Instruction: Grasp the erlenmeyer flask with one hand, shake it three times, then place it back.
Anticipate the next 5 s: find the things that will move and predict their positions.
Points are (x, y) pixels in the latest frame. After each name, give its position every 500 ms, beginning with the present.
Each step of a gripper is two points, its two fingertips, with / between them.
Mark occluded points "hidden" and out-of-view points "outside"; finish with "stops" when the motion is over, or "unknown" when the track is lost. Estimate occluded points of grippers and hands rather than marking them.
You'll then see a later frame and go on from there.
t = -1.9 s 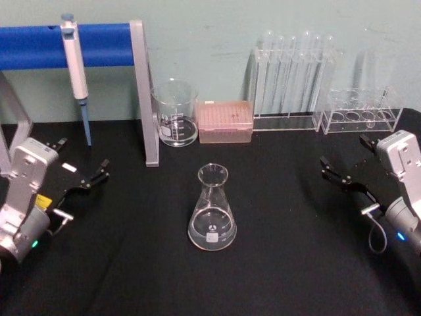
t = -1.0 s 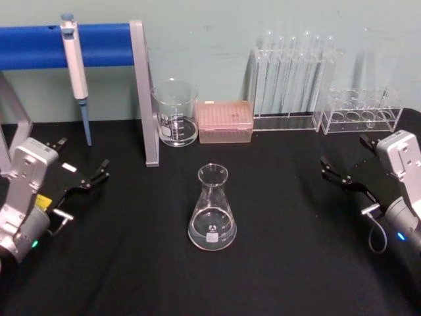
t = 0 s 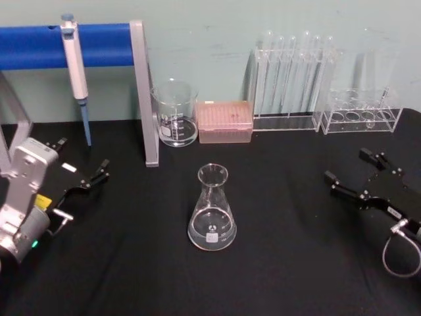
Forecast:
robot's right gripper: (330, 177)/(364, 154) (301, 188)/(331, 162) (269, 200)/(294, 169) (243, 207)/(264, 174) (223, 205)/(243, 173) (208, 201)/(225, 170) (199, 200)/(216, 169) (200, 199)/(218, 168) (202, 198)/(220, 167) (201, 199)/(219, 167) (202, 196)/(217, 170)

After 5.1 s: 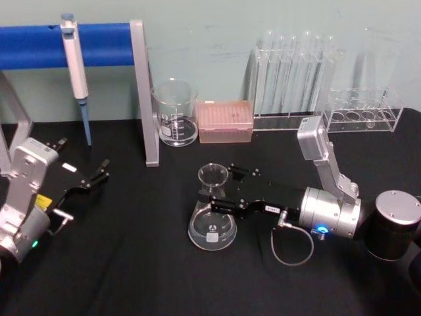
glass erlenmeyer flask: (212, 211) (213, 210) (213, 210) (225, 179) (254, 150) (244, 152) (225, 160) (206, 169) (195, 174) (232, 159) (298, 144)
robot's right gripper: (203, 194)/(216, 171) (206, 190)/(214, 175) (206, 190)/(214, 176) (217, 158)/(228, 145) (251, 124)/(266, 113) (274, 117)/(292, 109) (258, 123)/(274, 114) (198, 147)/(212, 133) (188, 152)/(201, 137) (228, 135)/(243, 123) (298, 119)/(316, 111)

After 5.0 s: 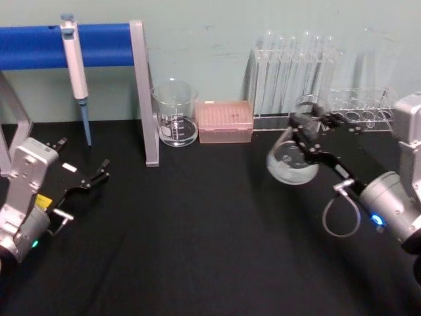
glass erlenmeyer flask: (298, 144) (326, 143) (280, 147) (225, 159) (211, 166) (244, 154) (292, 144) (313, 145) (279, 153) (239, 166) (227, 173)
robot's right gripper: (298, 119)/(316, 111) (325, 117)/(344, 111) (277, 123)/(294, 114) (220, 136)/(235, 124) (201, 145)/(215, 131) (236, 129)/(251, 116) (309, 116)/(328, 108) (323, 119)/(342, 111) (278, 127)/(295, 117) (232, 143)/(246, 131) (221, 150)/(235, 137)

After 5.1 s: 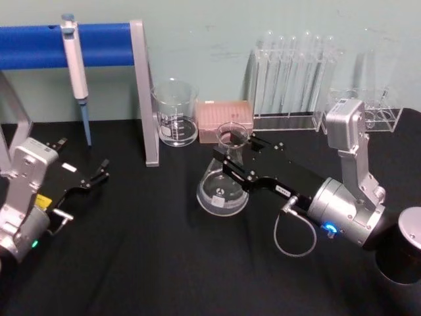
glass erlenmeyer flask: (226, 174) (225, 186) (224, 196) (224, 203) (224, 209) (225, 212) (225, 213) stops
robot's right gripper: (221, 150)/(235, 138) (219, 162)/(232, 149) (216, 174)/(229, 161) (217, 181)/(228, 168) (217, 186)/(229, 173) (217, 190)/(229, 177) (218, 190)/(229, 178) (218, 190)/(229, 178) (218, 191)/(230, 178) (213, 197)/(235, 173) (211, 199)/(237, 172)

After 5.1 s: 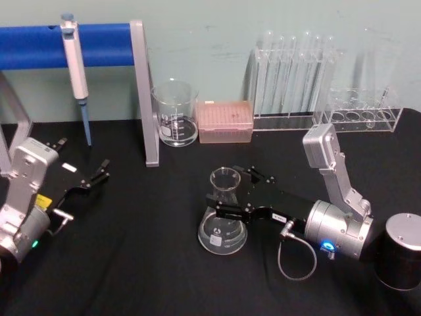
robot's right gripper: (211, 199)/(237, 172) (210, 202)/(235, 174) (217, 211)/(241, 182) (242, 219)/(266, 190) (275, 187)/(306, 165) (285, 147)/(322, 129) (304, 147)/(343, 136) (304, 159)/(343, 149) stops

